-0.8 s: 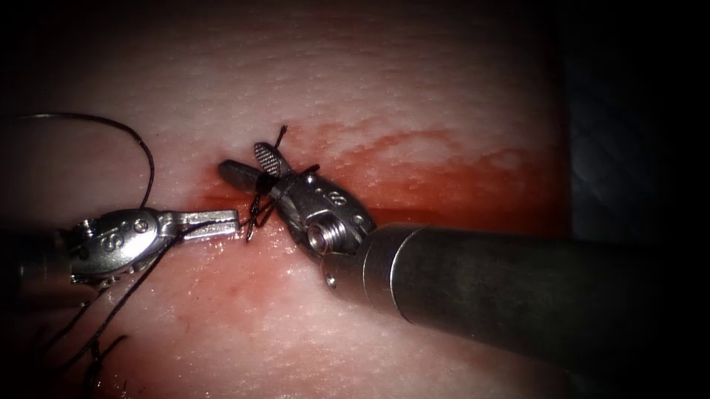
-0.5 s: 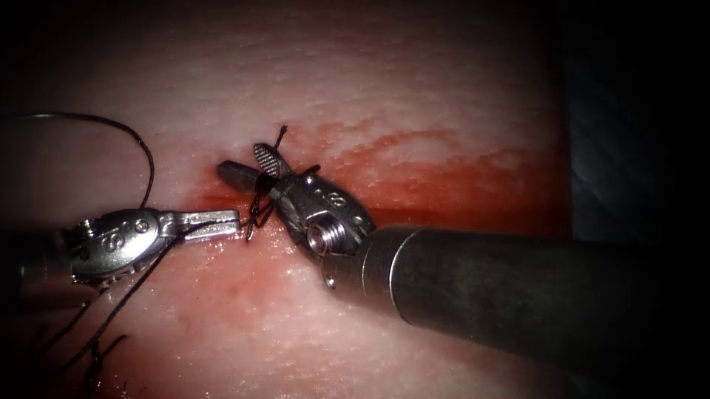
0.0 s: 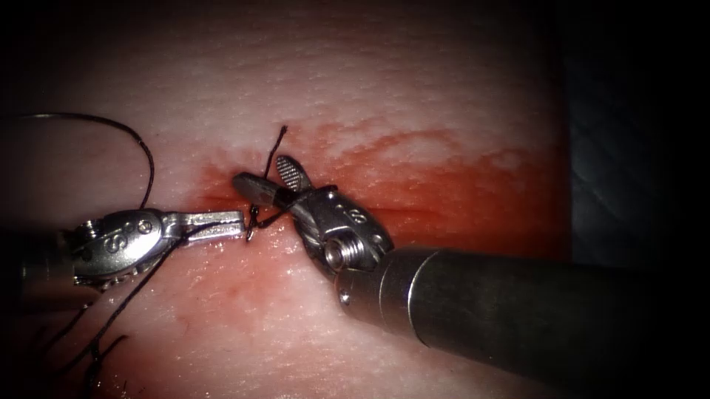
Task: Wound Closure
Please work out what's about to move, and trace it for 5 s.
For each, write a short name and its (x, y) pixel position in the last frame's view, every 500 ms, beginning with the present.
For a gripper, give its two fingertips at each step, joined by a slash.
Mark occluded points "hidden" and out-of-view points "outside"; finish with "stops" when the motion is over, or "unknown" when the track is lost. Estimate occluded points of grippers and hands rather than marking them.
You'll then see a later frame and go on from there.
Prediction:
black suture thread: (166, 249) (175, 253) (177, 251) (180, 250) (177, 246) (168, 238) (159, 229) (153, 214) (151, 194) (158, 168) (169, 142)
left gripper: (243, 216)/(244, 229) (255, 221)/(256, 234) (260, 215)/(261, 229) (265, 210)/(267, 224) (264, 202)/(265, 215) (253, 190)/(255, 202) (243, 177)/(245, 189) (231, 146)/(234, 158) (229, 93)/(232, 105) (244, 34)/(246, 42) (256, 0)/(259, 3)
right gripper: (235, 180)/(281, 157) (262, 152)/(308, 140) (255, 147)/(299, 135) (248, 142)/(291, 131) (243, 140)/(280, 131) (241, 145)/(266, 137) (239, 149)/(252, 143) (237, 165)/(245, 159) (234, 186)/(242, 180) (232, 207)/(239, 201) (231, 225)/(237, 219)

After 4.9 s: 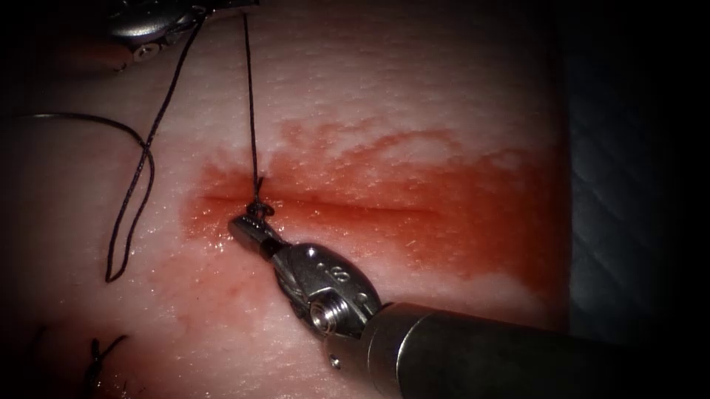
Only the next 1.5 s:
black suture thread: (169, 144) (173, 134) (177, 124) (181, 116)

